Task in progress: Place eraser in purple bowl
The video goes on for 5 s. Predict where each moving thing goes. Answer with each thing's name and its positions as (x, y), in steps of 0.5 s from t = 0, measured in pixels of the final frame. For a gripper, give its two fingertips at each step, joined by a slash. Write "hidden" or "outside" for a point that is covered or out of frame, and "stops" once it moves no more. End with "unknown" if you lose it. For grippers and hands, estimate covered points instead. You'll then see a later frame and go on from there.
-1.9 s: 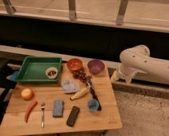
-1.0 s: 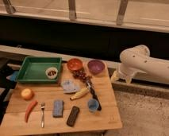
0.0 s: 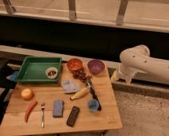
robot's right gripper: (113, 80)/(129, 83) (111, 81)/(127, 83) (94, 83)/(109, 82) (81, 89)/(96, 85) (80, 89)/(95, 85) (75, 96)/(90, 91) (72, 101)/(86, 96) (74, 102)/(89, 101) (74, 103)/(89, 103) (72, 105)/(86, 104) (72, 107)/(87, 106)

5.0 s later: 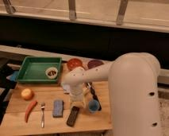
black eraser: (73, 116) (74, 117) (74, 115) (72, 100) (71, 89) (71, 84) (75, 76) (84, 63) (86, 61) (91, 57) (97, 56)
robot's right gripper: (72, 107)/(87, 106) (75, 109)/(84, 109) (78, 106)/(80, 106) (76, 95)/(78, 95) (78, 77)/(79, 77) (77, 76)/(78, 76) (80, 68)/(81, 68) (89, 57)/(90, 57) (92, 55)/(93, 55) (97, 53)/(98, 53) (104, 54)/(105, 54)

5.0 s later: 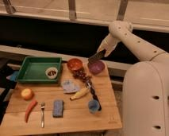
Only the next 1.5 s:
black eraser: (97, 56) (96, 59) (96, 62) (96, 65)
robot's right gripper: (104, 54)/(105, 54) (101, 55)/(104, 57) (97, 53)/(108, 58) (96, 52)/(110, 58)

